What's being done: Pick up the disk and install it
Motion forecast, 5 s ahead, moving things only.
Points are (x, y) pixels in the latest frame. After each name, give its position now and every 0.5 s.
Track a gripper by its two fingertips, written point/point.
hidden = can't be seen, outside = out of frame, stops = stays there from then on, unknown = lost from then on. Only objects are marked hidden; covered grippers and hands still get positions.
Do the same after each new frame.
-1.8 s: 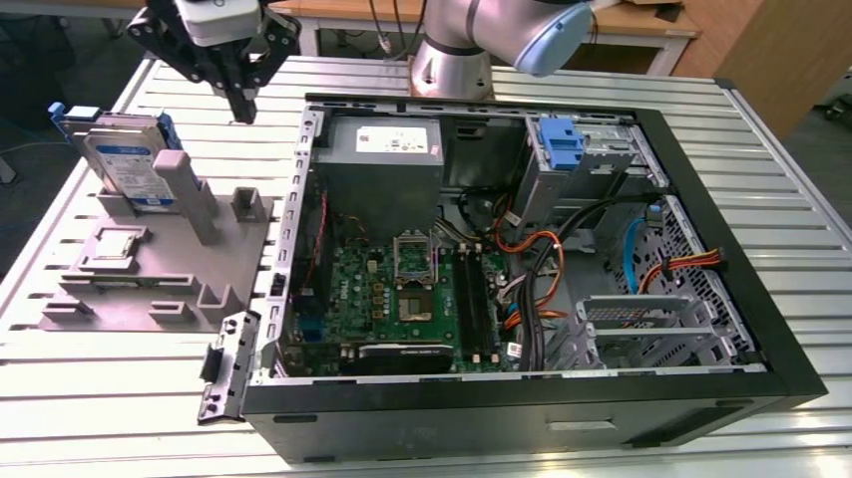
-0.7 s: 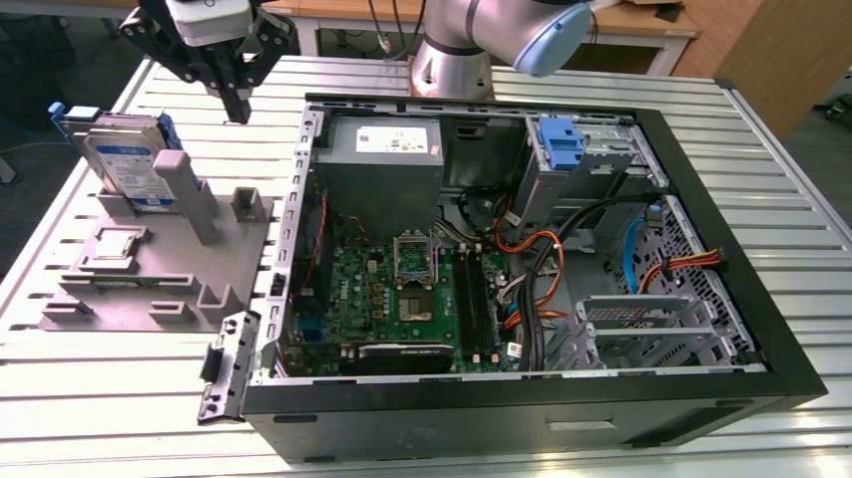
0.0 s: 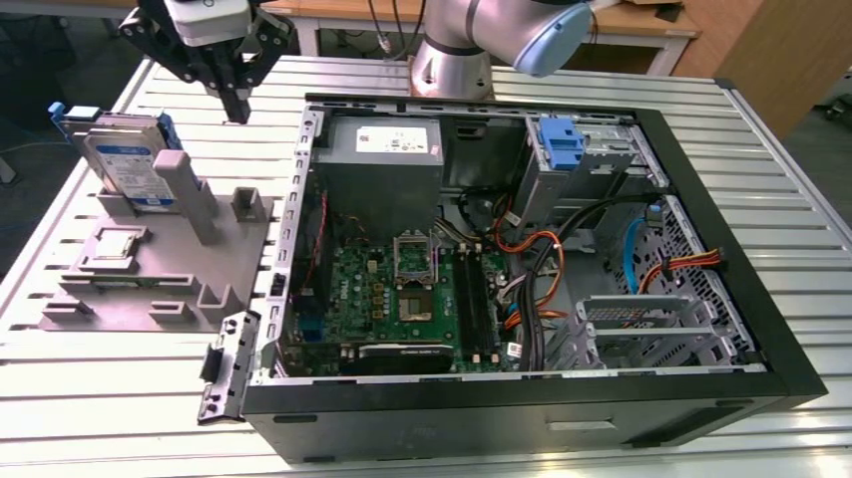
gripper: (245, 118)/(245, 118) (244, 118)/(244, 118) (240, 118)/(240, 118) (234, 118)/(234, 118) (228, 118)/(228, 118) (220, 117)/(220, 117) (209, 114)/(209, 114) (196, 113)/(196, 113) (192, 112)/(191, 112) stops

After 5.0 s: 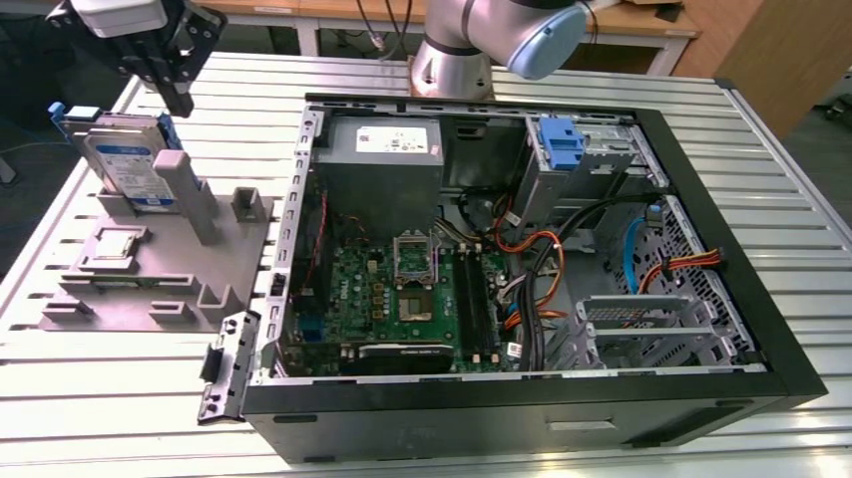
gripper: (188, 112)/(188, 112) (184, 112)/(184, 112) (180, 111)/(180, 111) (174, 111)/(174, 111) (167, 110)/(167, 110) (148, 109)/(148, 109) (132, 104)/(131, 104) (118, 99)/(118, 99) stops

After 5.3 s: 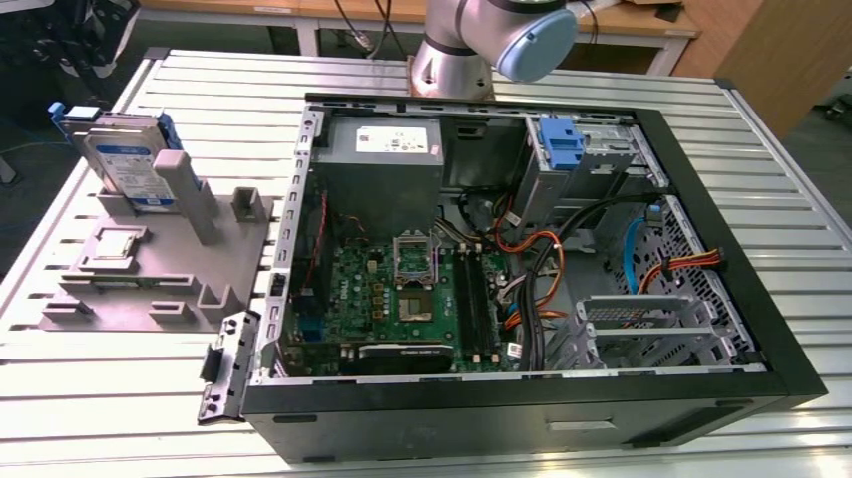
gripper: (112, 97)/(112, 97) (103, 92)/(103, 92) (91, 89)/(91, 89) (78, 87)/(77, 87) (62, 85)/(62, 85) stops

